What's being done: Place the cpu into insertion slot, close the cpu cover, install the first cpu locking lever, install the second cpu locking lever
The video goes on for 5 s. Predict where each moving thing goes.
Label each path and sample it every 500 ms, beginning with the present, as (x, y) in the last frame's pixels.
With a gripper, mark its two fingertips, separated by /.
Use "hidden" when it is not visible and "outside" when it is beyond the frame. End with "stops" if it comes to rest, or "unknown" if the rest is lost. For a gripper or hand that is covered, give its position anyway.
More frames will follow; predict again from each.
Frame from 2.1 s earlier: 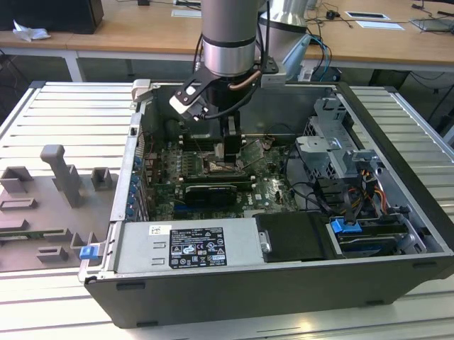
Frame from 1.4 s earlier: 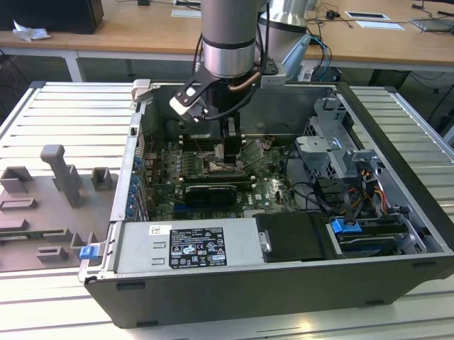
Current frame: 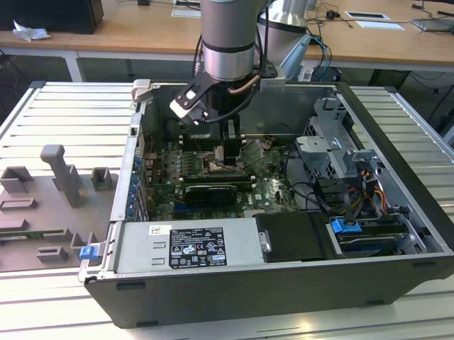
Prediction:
square silver CPU: (226, 154) (226, 154) (226, 154) (226, 154) (225, 153) (224, 154) (222, 156) (222, 157) (221, 158) stops
gripper: (230, 165)/(228, 149) (230, 165)/(228, 150) (230, 166)/(228, 150) (230, 166)/(227, 150) (229, 163)/(227, 148) (226, 163)/(224, 149) (224, 166)/(222, 152) (224, 169)/(221, 154) stops

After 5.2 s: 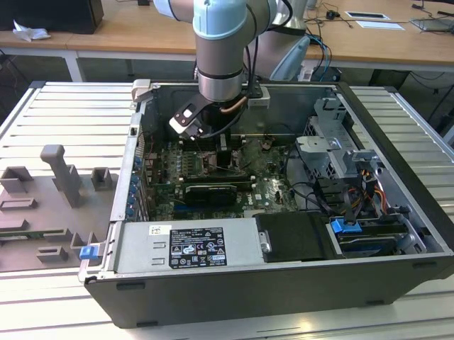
gripper: (222, 172)/(221, 158) (223, 172)/(221, 158) (223, 173)/(221, 157) (223, 173)/(221, 156) (223, 173)/(220, 156) (222, 171)/(220, 154) (220, 169)/(218, 153) (217, 169)/(216, 152) (217, 167)/(215, 151) (216, 167)/(214, 150) (210, 167)/(209, 150)

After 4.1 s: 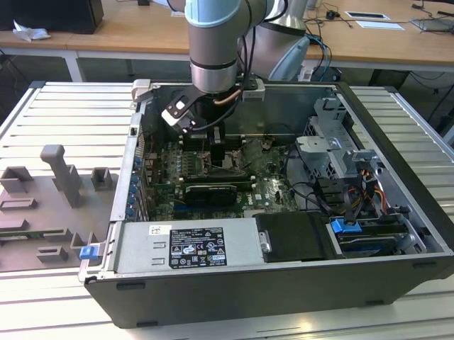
gripper: (217, 167)/(215, 150) (215, 167)/(214, 150) (210, 167)/(208, 150) (209, 167)/(207, 150) (205, 166)/(204, 149) (204, 166)/(203, 149) (205, 166)/(203, 149) (208, 166)/(207, 149) (212, 166)/(211, 149) (217, 165)/(215, 149) (218, 161)/(217, 154)

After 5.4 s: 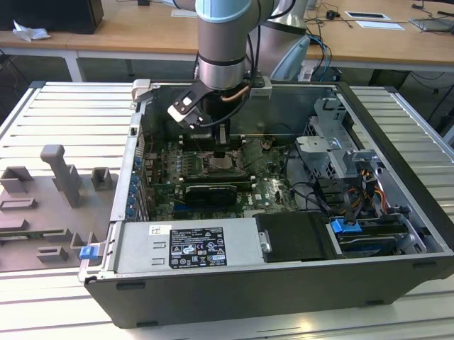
gripper: (220, 158)/(220, 157) (222, 158)/(222, 157) (226, 157)/(226, 157) (233, 157)/(233, 157) (235, 157)/(235, 157) (236, 150)/(236, 150) (239, 146)/(239, 146) (248, 146)/(248, 146) (252, 144)/(252, 144) (255, 142)/(254, 142) (261, 140)/(260, 140)

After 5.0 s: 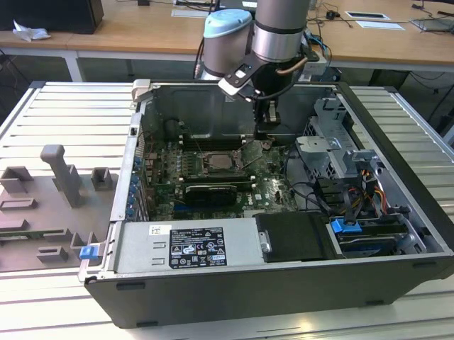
metal CPU socket cover: (251, 153) (251, 153) (251, 153) (251, 153) (250, 152) (246, 151) (241, 150) (237, 152) (232, 155) (226, 159) (221, 162)
gripper: (261, 140)/(260, 140) (268, 140)/(268, 140) (269, 144)/(269, 144) (270, 148)/(270, 148) (267, 148)/(267, 148) (262, 148)/(262, 148) (255, 148)/(255, 148) (245, 148)/(245, 148) (238, 149)/(238, 148) (233, 150)/(233, 150) (229, 151)/(229, 151)

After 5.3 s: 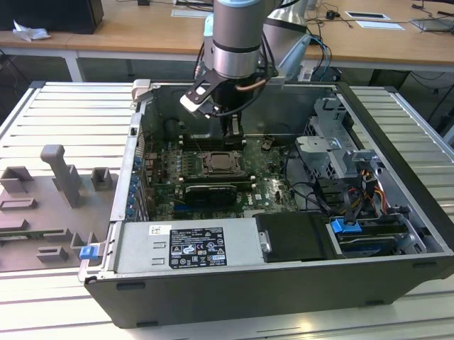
gripper: (228, 151)/(228, 151) (225, 151)/(225, 151) (224, 151)/(224, 151) (224, 149)/(224, 149) (224, 139)/(224, 139) stops

